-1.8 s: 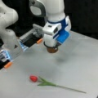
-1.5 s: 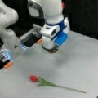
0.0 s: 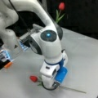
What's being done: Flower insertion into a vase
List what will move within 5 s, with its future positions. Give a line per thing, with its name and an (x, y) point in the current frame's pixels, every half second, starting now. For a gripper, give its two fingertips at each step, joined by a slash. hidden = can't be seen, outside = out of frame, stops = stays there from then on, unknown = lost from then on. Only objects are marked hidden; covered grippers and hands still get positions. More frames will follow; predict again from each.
red tulip with green stem: (58, 85) (58, 85) (58, 85) (58, 85) (58, 85) (58, 85) (58, 85) (58, 78) (60, 66) (62, 54) (59, 42)
gripper: (55, 83)/(62, 72) (56, 88)/(63, 77) (56, 90)/(63, 79) (55, 91)/(62, 80) (55, 91)/(62, 81) (55, 92)/(61, 82) (57, 88)/(59, 86) (58, 85)/(59, 85) (58, 74)/(58, 74) (61, 55)/(61, 55) (60, 44)/(60, 44)

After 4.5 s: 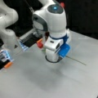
red tulip with green stem: (62, 54) (59, 42) (56, 29) (53, 19) (52, 16) (51, 13) (48, 11) (44, 12) (40, 12) (41, 12) (42, 12)
gripper: (61, 55)/(61, 55) (60, 44)/(60, 44) (56, 31)/(56, 31) (52, 19)/(52, 19) (51, 14)/(52, 14) (50, 13)/(51, 13) (48, 12)/(48, 12) (43, 13)/(44, 13) (40, 14)/(40, 14) (41, 13)/(42, 13) (42, 14)/(42, 13)

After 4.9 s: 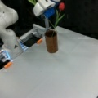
red tulip with green stem: (42, 12) (41, 12) (41, 13) (42, 14) (42, 15) (43, 17) (43, 19) (44, 21) (45, 24) (52, 28) (53, 27)
gripper: (42, 14)/(42, 13) (39, 13)/(40, 13) (39, 12)/(39, 12) (40, 13)/(40, 13) (41, 15)/(41, 15) (43, 18)/(43, 18) (44, 21)/(45, 21) (46, 24)/(46, 24) (47, 28)/(48, 28) (48, 31)/(50, 29) (47, 32)/(54, 27)

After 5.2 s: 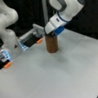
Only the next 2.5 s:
red tulip with green stem: (54, 27) (55, 27) (56, 27) stops
gripper: (48, 32)/(55, 27) (51, 32)/(59, 26) (54, 31)/(62, 26) (54, 30)/(61, 24) (51, 30)/(58, 24) (49, 36)/(56, 28)

